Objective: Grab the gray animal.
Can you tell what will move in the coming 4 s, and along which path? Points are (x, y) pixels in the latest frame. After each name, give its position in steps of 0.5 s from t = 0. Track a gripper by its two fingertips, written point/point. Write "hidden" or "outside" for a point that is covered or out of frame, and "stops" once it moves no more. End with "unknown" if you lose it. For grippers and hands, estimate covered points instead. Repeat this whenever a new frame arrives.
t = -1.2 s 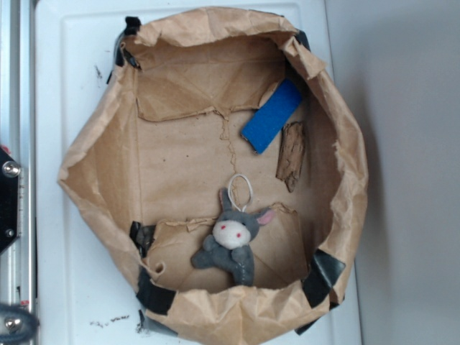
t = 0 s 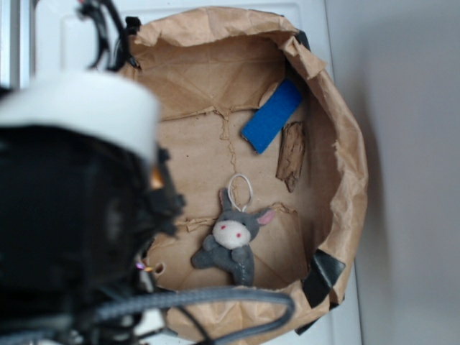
gray plush donkey: (231, 241) (231, 241) (231, 241) (231, 241) (231, 241) (231, 241) (227, 242) (222, 242) (205, 222)
black robot gripper: (108, 223)/(155, 248) (159, 209)/(215, 239) (192, 204)/(253, 236) (197, 210)/(255, 241) (201, 216)/(257, 246) (212, 219)/(256, 240) (212, 216)/(254, 236) (210, 211)/(252, 232) (194, 189)/(238, 211)

